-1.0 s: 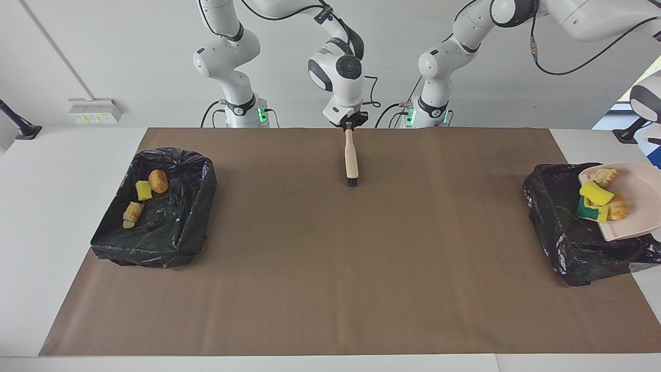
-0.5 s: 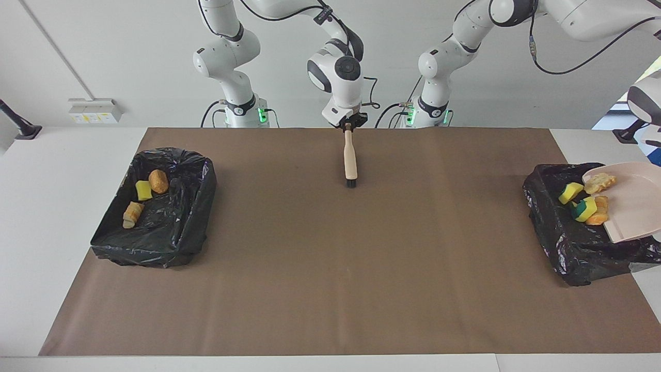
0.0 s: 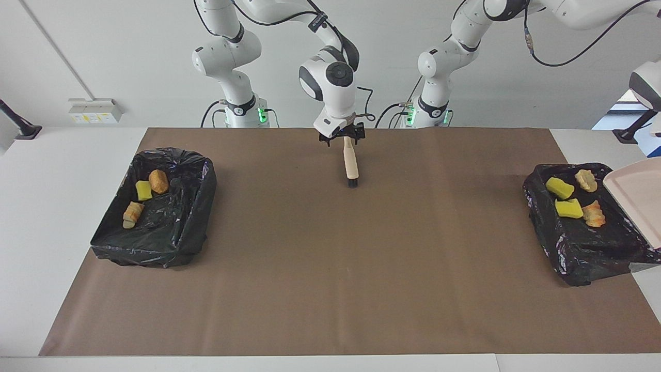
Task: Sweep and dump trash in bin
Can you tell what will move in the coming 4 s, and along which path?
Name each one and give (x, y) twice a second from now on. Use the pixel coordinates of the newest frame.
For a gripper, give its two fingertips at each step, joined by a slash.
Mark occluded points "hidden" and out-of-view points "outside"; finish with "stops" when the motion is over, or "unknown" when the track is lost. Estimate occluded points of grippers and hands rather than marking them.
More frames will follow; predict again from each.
pale pink dustpan: (649, 202) (573, 215) (485, 230) (408, 238) (367, 247) (360, 252) stops
robot's left gripper: outside (625, 182)/(634, 192) (500, 197)/(510, 204) (404, 198)/(414, 201) (358, 210)/(368, 210) (353, 219)/(367, 218) (391, 206)/(425, 206) (464, 147)/(500, 150) (484, 119)/(522, 122)
robot's right gripper: (330, 145)/(355, 143) (307, 161)/(335, 162) (261, 171)/(290, 176) (194, 159)/(224, 166) (137, 125)/(171, 130) (125, 111)/(161, 113) stops

